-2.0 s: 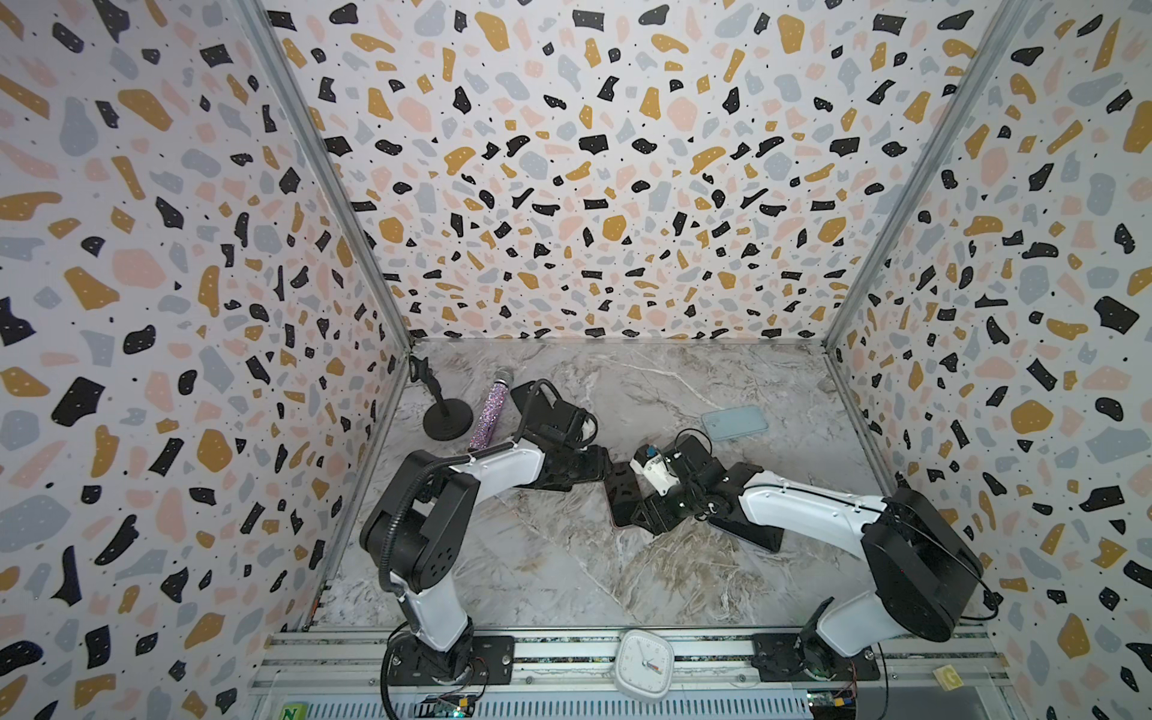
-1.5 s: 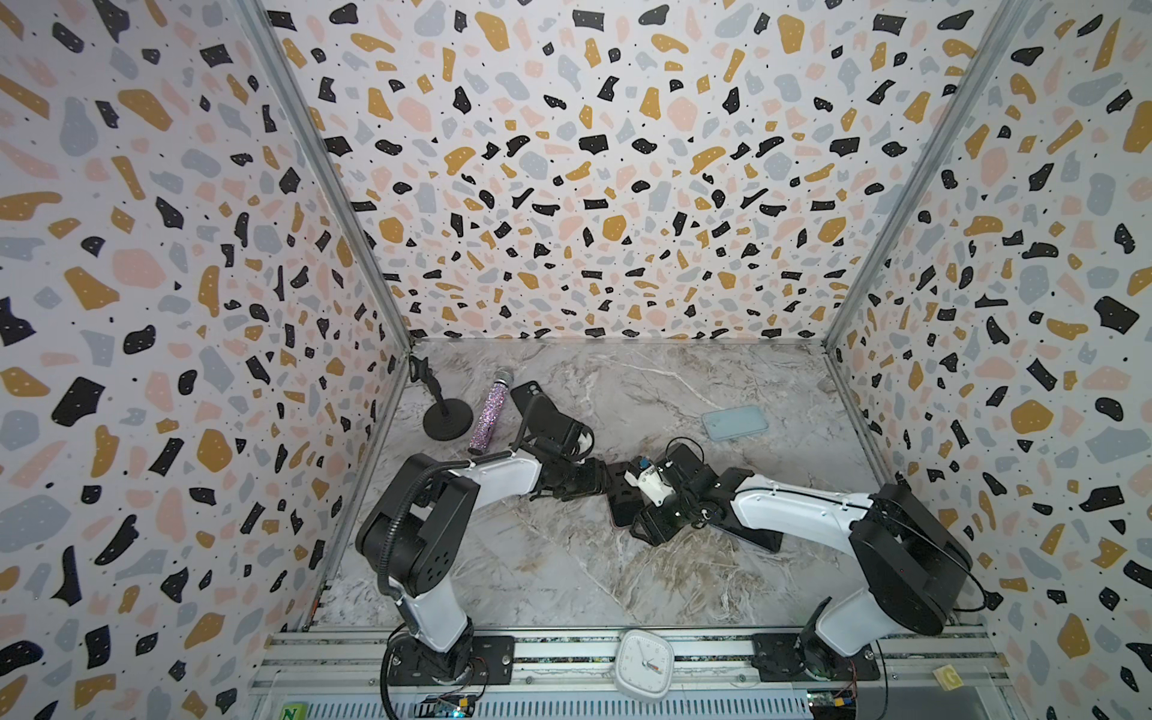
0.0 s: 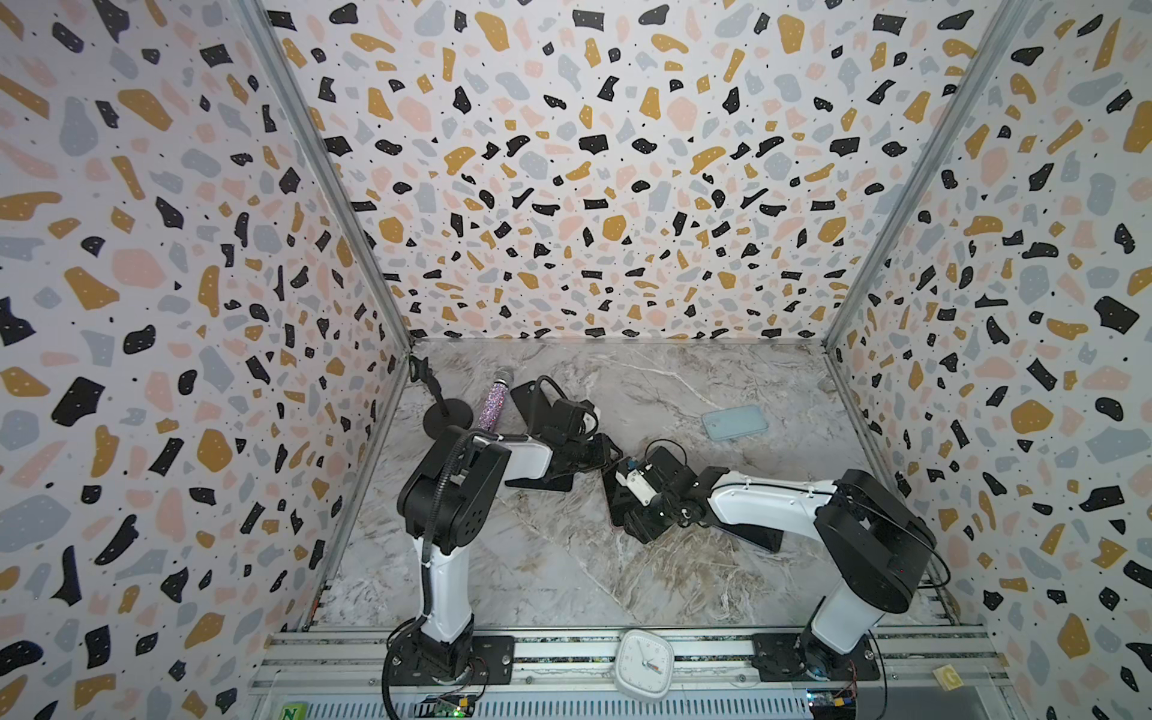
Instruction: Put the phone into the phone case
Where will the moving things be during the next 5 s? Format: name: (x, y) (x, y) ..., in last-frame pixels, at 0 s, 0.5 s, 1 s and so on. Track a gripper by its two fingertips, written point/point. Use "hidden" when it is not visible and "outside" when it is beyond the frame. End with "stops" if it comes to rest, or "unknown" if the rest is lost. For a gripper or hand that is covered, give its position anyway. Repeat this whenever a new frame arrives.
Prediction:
left gripper: (616, 464)/(619, 452) (610, 466)/(614, 454) (610, 466)/(614, 454) (612, 464)/(616, 452) (606, 484)/(610, 467) (595, 516)/(598, 495) (595, 527)/(597, 509) stops

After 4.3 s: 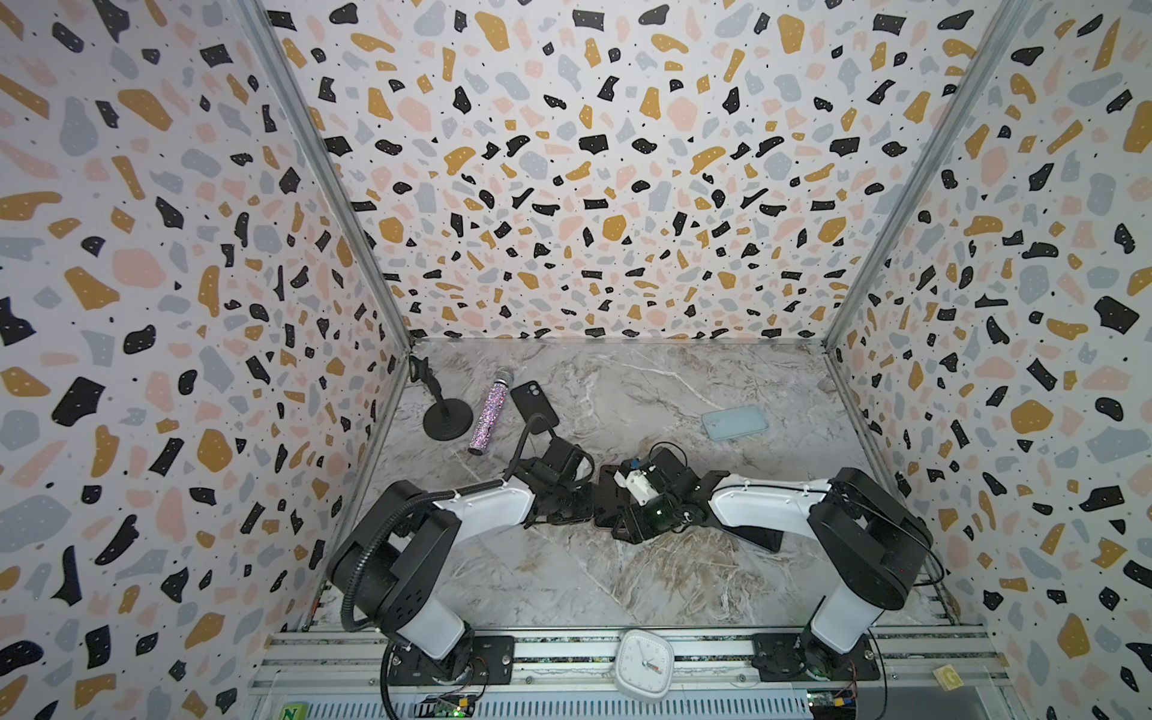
right gripper: (628, 544)/(614, 531) (626, 542)/(612, 531) (626, 542)/(612, 531) (627, 541)/(613, 530) (627, 540)/(614, 529) (629, 536)/(617, 525) (634, 527)/(625, 510) stops

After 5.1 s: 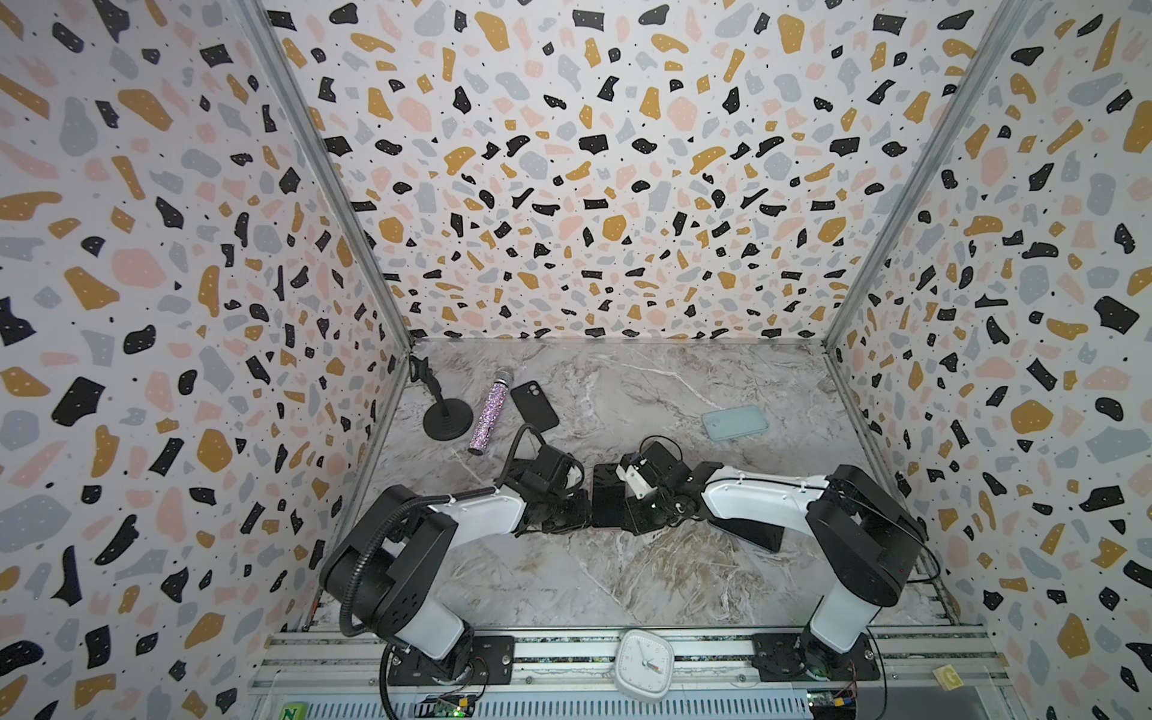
black phone in black case: (610, 495) (610, 495) (610, 495) (610, 495) (610, 495) (610, 495) (610, 495) (610, 495) (610, 495) (615, 470) (622, 428)
left gripper: (590, 524)/(592, 508) (589, 522)/(591, 506) (589, 515)/(590, 497) (591, 512)/(593, 494) (593, 511)/(595, 493) (595, 513)/(597, 495) (620, 514)/(626, 485) (635, 521)/(605, 508) (635, 524)/(589, 519) (636, 496)/(594, 492) (644, 450)/(603, 448)
right gripper: (632, 533)/(623, 517) (632, 533)/(623, 517) (636, 510)/(629, 495) (636, 505)/(629, 490) (634, 506)/(628, 490) (634, 506)/(628, 490) (665, 500)/(654, 480) (678, 512)/(664, 490) stops

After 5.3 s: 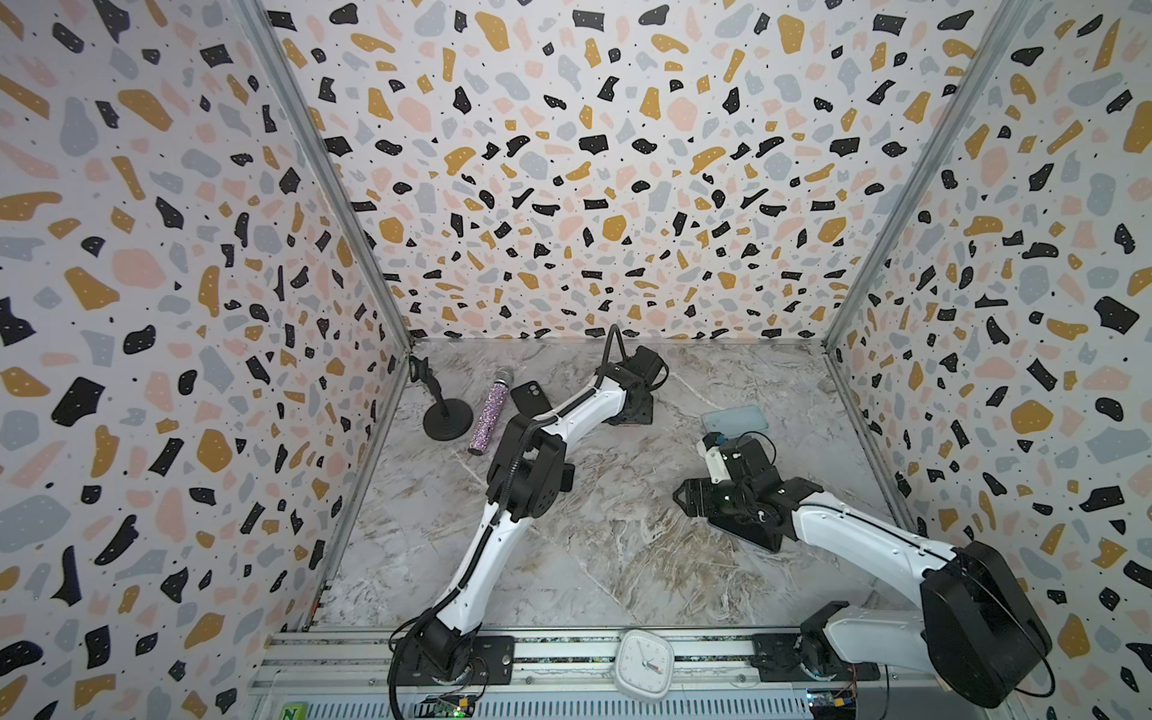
black phone: (540, 473) (540, 473) (540, 473) (540, 473) (540, 473) (540, 473) (540, 473) (540, 475) (541, 488) (542, 499) (545, 502)
left gripper: (648, 423)/(608, 421) (650, 424)/(605, 423) (652, 422)/(605, 422) (623, 427)/(599, 412) (563, 450)/(560, 421) (527, 475)/(527, 445) (526, 479)/(523, 451) (524, 481)/(520, 457) (525, 490)/(526, 468) (526, 497)/(532, 478) (527, 500)/(536, 482)
right gripper: (686, 515)/(673, 493) (685, 515)/(672, 493) (685, 514)/(670, 491) (660, 523)/(638, 500) (614, 524)/(589, 504) (585, 527)/(556, 515) (576, 510)/(549, 500) (569, 500)/(544, 488) (568, 515)/(545, 499) (568, 527)/(547, 509) (571, 526)/(553, 513)

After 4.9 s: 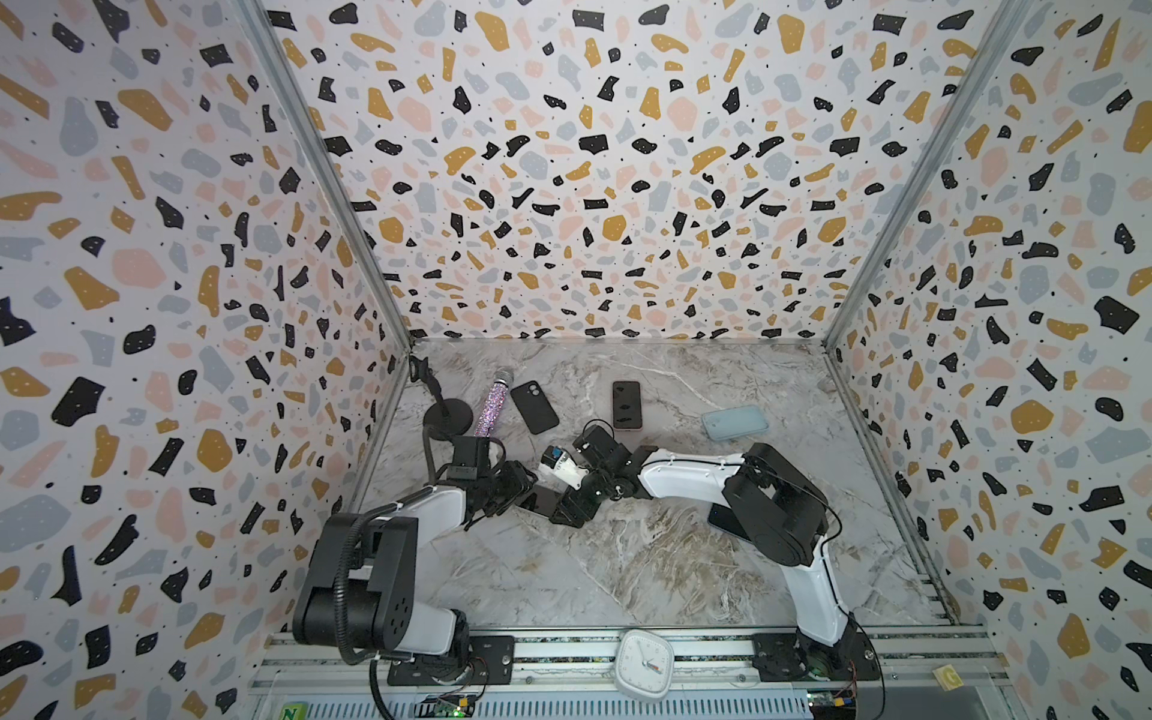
black phone: (545, 502) (545, 502) (547, 502) (550, 503) (555, 505) (563, 492) (578, 454) (593, 436) (596, 436) (607, 437) (624, 442)
left gripper: (527, 499)/(536, 481) (524, 506)/(533, 490) (522, 506)/(530, 491) (523, 503)/(531, 487) (527, 498)/(536, 483) (531, 484)/(540, 470) (541, 452)/(550, 436) (555, 435)/(563, 420) (558, 436)/(565, 419) (560, 427)/(568, 409) (561, 415)/(573, 397)
right gripper: (571, 526)/(553, 513) (571, 526)/(553, 515) (572, 527)/(553, 516) (576, 532)/(554, 521) (587, 524)/(562, 512) (620, 496)/(592, 477) (639, 474)/(624, 447) (624, 463)/(626, 442) (619, 457)/(626, 443) (632, 457)/(639, 445) (652, 461)/(657, 448)

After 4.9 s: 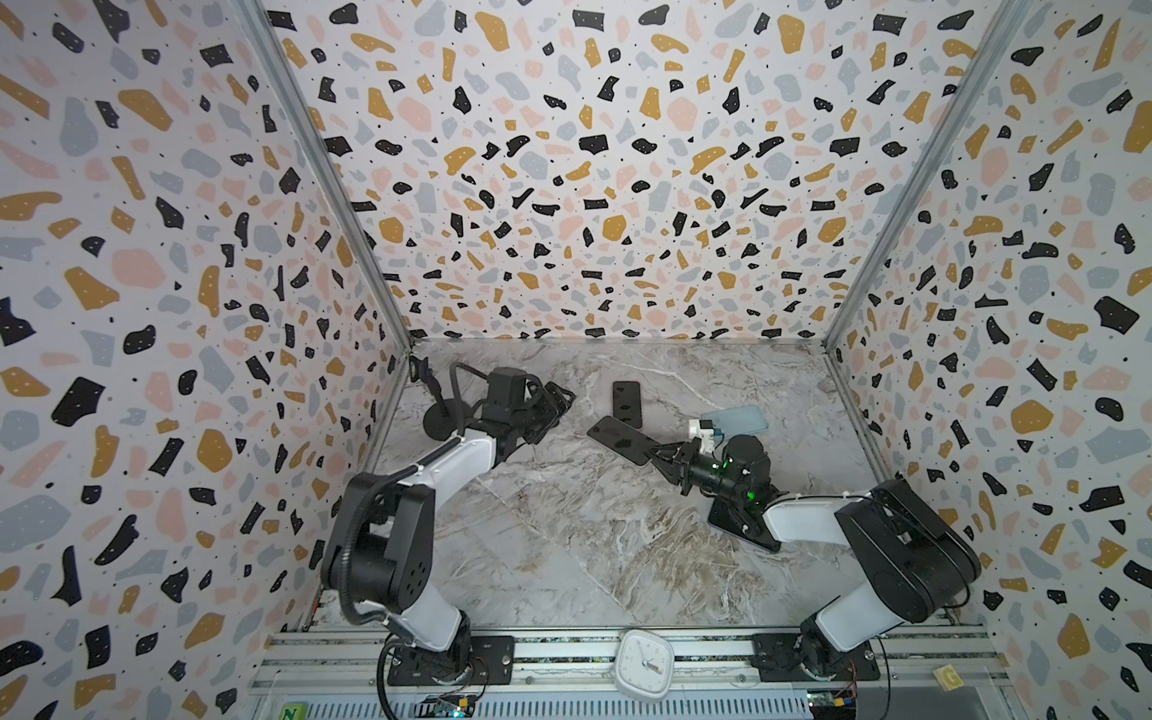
black phone: (623, 439) (630, 452) (639, 448) (643, 445) (656, 446) (665, 448) (656, 455) (646, 461) (641, 465) (627, 471) (614, 477)
black phone case: (533, 407) (533, 407) (533, 407) (549, 425) (564, 449) (576, 468) (574, 466) (574, 469) (577, 478) (585, 487) (592, 495)
left gripper: (563, 412)/(572, 394) (549, 428)/(574, 407) (545, 430)/(572, 410) (556, 445)/(583, 425) (580, 455)/(602, 435) (592, 452)/(611, 434) (565, 427)/(587, 415) (557, 452)/(580, 445) (553, 470)/(576, 461) (558, 480)/(577, 467) (563, 490)/(578, 473)
right gripper: (650, 459)/(655, 446) (659, 468)/(664, 455) (668, 463)/(673, 452) (671, 459)/(677, 448) (684, 462)/(690, 451) (694, 465)/(699, 454) (685, 470)/(690, 459) (675, 473)/(680, 463) (670, 474)/(676, 463) (657, 478)/(661, 466) (644, 481)/(648, 468)

